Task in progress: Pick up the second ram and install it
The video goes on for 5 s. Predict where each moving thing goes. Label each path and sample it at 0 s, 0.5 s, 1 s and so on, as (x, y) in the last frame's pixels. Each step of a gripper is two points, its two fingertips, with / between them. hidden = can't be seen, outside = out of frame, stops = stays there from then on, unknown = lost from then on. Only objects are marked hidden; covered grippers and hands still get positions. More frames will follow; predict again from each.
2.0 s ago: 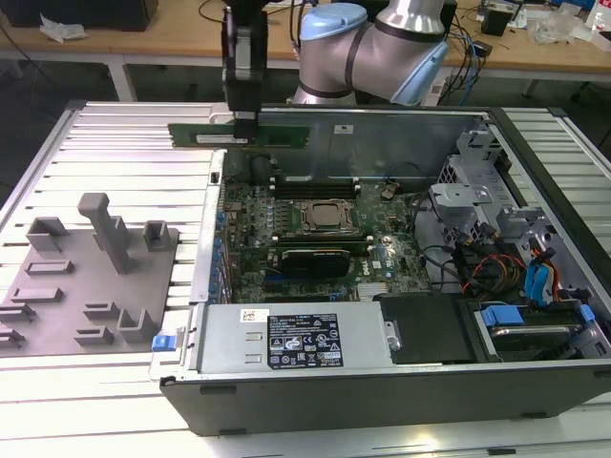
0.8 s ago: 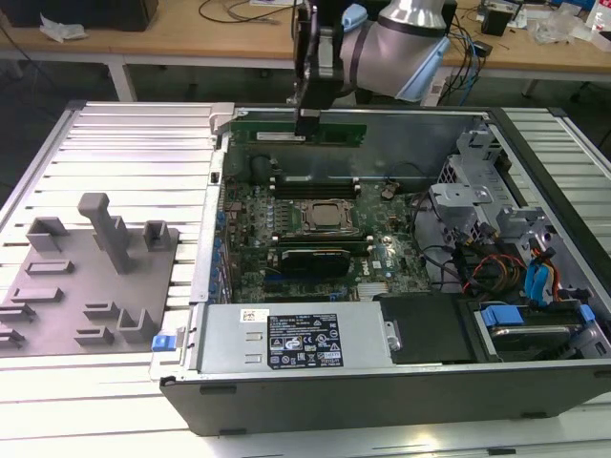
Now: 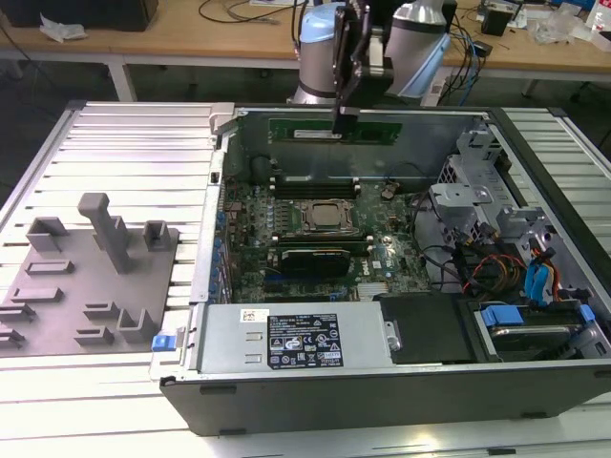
green RAM stick: (335, 132) (352, 131) (369, 130) (371, 132) (369, 135) (368, 143) (367, 150) (365, 157) (364, 161) (363, 164) (363, 167)
gripper: (331, 135)/(332, 137) (349, 133)/(349, 136) (368, 132)/(368, 134) (366, 132)/(367, 134) (365, 139)/(365, 142) (363, 146)/(364, 148) (361, 155)/(362, 157) (360, 160)/(361, 162) (360, 164)/(360, 166) (359, 167)/(360, 169) (358, 169)/(359, 171)

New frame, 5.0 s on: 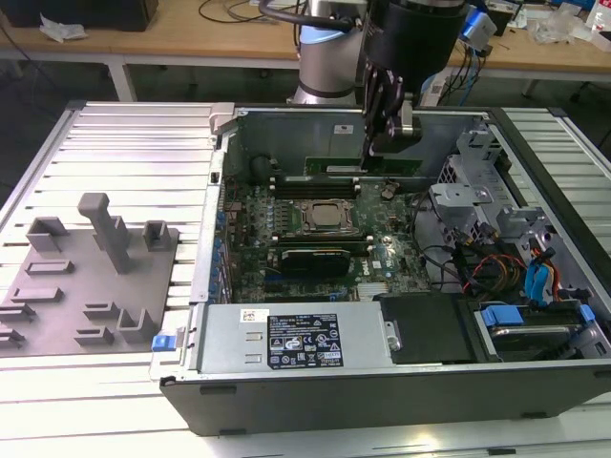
green RAM stick: (363, 167) (362, 169) (362, 171) (361, 172) (360, 173) (359, 172) (357, 172) (356, 172) (355, 176) stops
gripper: (358, 169)/(359, 171) (358, 171)/(359, 173) (358, 172)/(358, 174) (357, 175)/(358, 177) (354, 169)/(355, 171) (353, 169)/(353, 171) (352, 171)/(353, 173) (352, 174)/(352, 176) (351, 178)/(351, 179) stops

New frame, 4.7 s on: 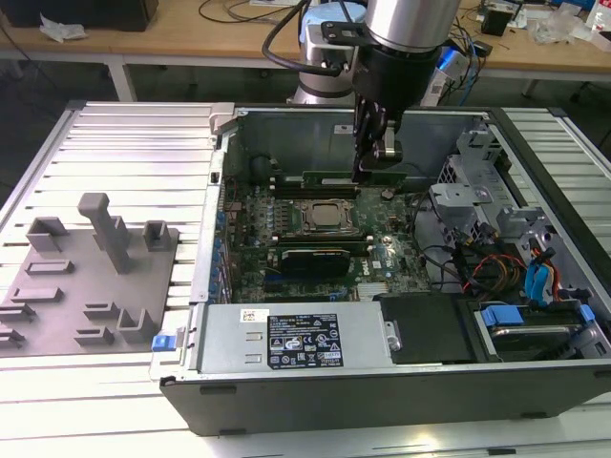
green RAM stick: (354, 179) (354, 179) (353, 183) (352, 188) (351, 191) (350, 194) (350, 197) (347, 200) (342, 203) (337, 206) (333, 209)
gripper: (350, 182)/(350, 184) (350, 182)/(350, 184) (350, 184)/(350, 186) (348, 190)/(349, 192) (348, 193)/(348, 195) (347, 197)/(347, 199) (346, 200)/(347, 202) (344, 205)/(344, 207) (332, 208)/(333, 210) stops

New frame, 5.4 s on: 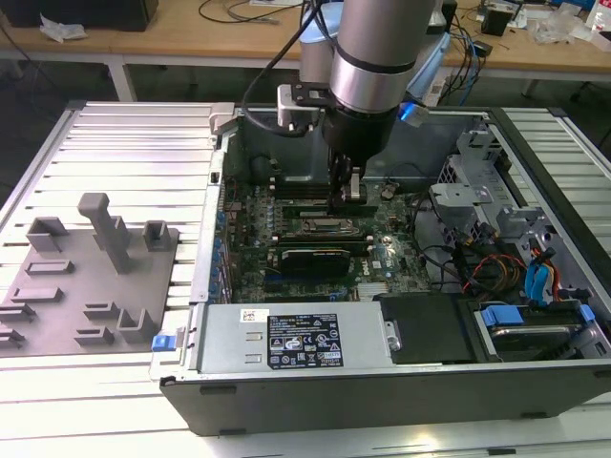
green RAM stick: (330, 212) (330, 214) (329, 216) (328, 219) (328, 222) (328, 225) (327, 228) (327, 230) stops
gripper: (327, 214)/(327, 215) (326, 217)/(326, 219) (325, 219)/(326, 221) (325, 222)/(325, 224) (325, 225)/(325, 227) (324, 228)/(324, 230) (323, 231)/(323, 232) (322, 233)/(322, 234) stops

